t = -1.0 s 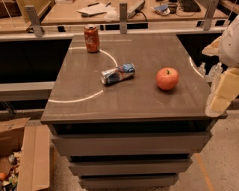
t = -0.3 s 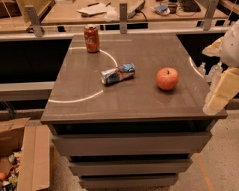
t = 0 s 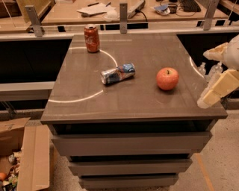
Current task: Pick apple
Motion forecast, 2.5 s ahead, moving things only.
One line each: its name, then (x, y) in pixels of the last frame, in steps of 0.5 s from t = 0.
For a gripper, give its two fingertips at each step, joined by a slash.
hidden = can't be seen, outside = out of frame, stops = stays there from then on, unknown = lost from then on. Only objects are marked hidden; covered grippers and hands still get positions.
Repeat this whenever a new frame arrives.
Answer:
robot gripper: (201, 104)/(204, 54) (192, 100)/(195, 57) (181, 100)/(181, 61) (174, 97)/(175, 61) (166, 93)/(167, 63) (162, 87)/(163, 66)

